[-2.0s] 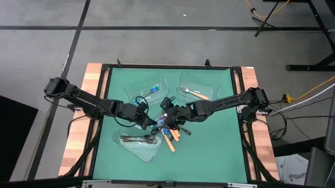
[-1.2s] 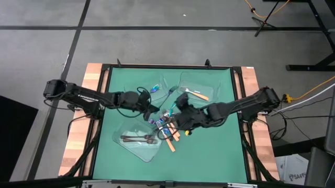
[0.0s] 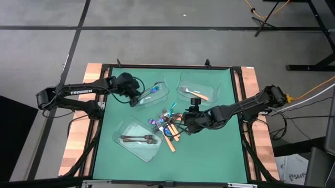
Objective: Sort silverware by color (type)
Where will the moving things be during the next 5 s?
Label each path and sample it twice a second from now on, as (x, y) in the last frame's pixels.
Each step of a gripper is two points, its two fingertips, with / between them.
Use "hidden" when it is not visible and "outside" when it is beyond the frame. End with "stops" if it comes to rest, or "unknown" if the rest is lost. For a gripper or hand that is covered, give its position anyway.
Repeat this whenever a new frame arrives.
iridescent blue fork: (146, 95) (146, 95) (145, 93) (144, 91) stops
robot's left gripper: (141, 94)/(141, 94) (139, 96)/(139, 96) (139, 96)/(139, 96) (139, 97)/(139, 97) (135, 95)/(136, 96) (135, 95)/(136, 96) (135, 94)/(135, 95) (137, 87)/(137, 88) (149, 91)/(149, 93) (154, 105)/(154, 107) (156, 109)/(156, 111)
robot's right gripper: (186, 113)/(186, 110) (183, 113)/(183, 110) (183, 113)/(183, 110) (183, 113)/(183, 110) (183, 113)/(183, 110) (183, 113)/(183, 110) (183, 113)/(183, 110) (183, 114)/(183, 111) (183, 123)/(183, 120) (182, 128)/(183, 125) (183, 129)/(183, 125)

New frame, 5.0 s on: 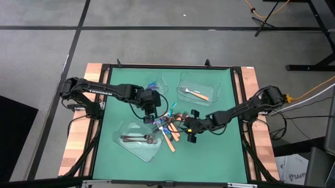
black fork: (169, 122) (168, 122) (168, 121) (167, 121) (167, 121) (167, 121) (167, 119) (166, 111) (164, 102) (164, 99) (164, 99)
robot's left gripper: (156, 109)/(156, 111) (157, 108)/(157, 110) (158, 108)/(158, 110) (158, 108)/(158, 110) (158, 108)/(158, 110) (158, 108)/(158, 110) (158, 108)/(158, 110) (156, 106)/(156, 107) (151, 106)/(152, 108) (158, 104)/(158, 106) (166, 99)/(166, 101)
robot's right gripper: (183, 129)/(183, 125) (181, 129)/(182, 126) (180, 130)/(181, 127) (179, 130)/(180, 127) (178, 131)/(179, 128) (178, 132)/(179, 129) (179, 130)/(179, 130) (179, 125)/(179, 125) (173, 108)/(173, 108) (170, 102)/(170, 102) (170, 104)/(170, 104)

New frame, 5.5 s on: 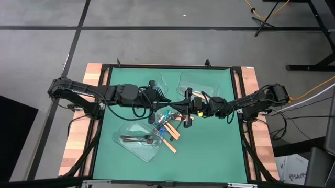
black fork: (165, 99) (165, 100) (165, 101) (164, 106) (153, 116) (146, 130) (140, 137) (139, 138) hidden hidden hidden
robot's left gripper: (171, 101)/(172, 103) (172, 102)/(172, 102) (172, 102)/(172, 102) (170, 105)/(170, 105) (152, 119)/(152, 119) (140, 130)/(140, 130) (136, 137)/(136, 137) (136, 137)/(136, 137) (137, 136)/(137, 136) stops
robot's right gripper: (170, 104)/(170, 104) (170, 104)/(170, 104) (169, 106)/(169, 104) (168, 113)/(168, 107) (174, 119)/(175, 114) stops

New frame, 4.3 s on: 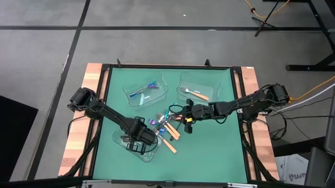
robot's right gripper: (175, 120)/(176, 114) (175, 120)/(176, 114) (175, 120)/(176, 115) (175, 121)/(176, 116) (175, 114)/(176, 110) (177, 121)/(177, 116) (181, 126)/(179, 121) (176, 131)/(175, 125) (171, 127)/(172, 122) (169, 128)/(170, 124) (169, 125)/(171, 121)

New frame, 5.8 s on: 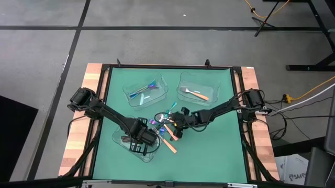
wooden-handled fork: (170, 124) (170, 123) (171, 123) hidden hidden hidden hidden hidden (200, 85) (198, 86) (198, 88)
wooden-handled fork: (167, 128) (168, 128) (171, 129) (174, 131) (174, 132) (171, 128) stops
robot's right gripper: (172, 124)/(173, 122) (173, 125)/(173, 124) (178, 126)/(178, 125) (183, 122)/(183, 121) (191, 114)/(191, 112) (197, 102)/(198, 101) (200, 100)/(200, 98) (203, 84)/(204, 83) (200, 87)/(201, 86) (200, 88)/(201, 87) (201, 90)/(201, 89)

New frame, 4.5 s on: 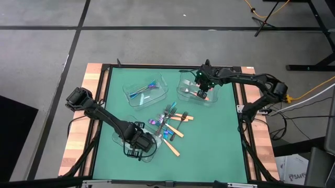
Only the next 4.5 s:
robot's left gripper: (141, 140)/(140, 144) (141, 140)/(140, 144) (140, 140)/(139, 144) (138, 144)/(137, 148) (144, 141)/(143, 145) (169, 120)/(169, 124) (172, 111)/(173, 115) (170, 117)/(171, 120) (167, 118)/(168, 121) (166, 119)/(167, 122)

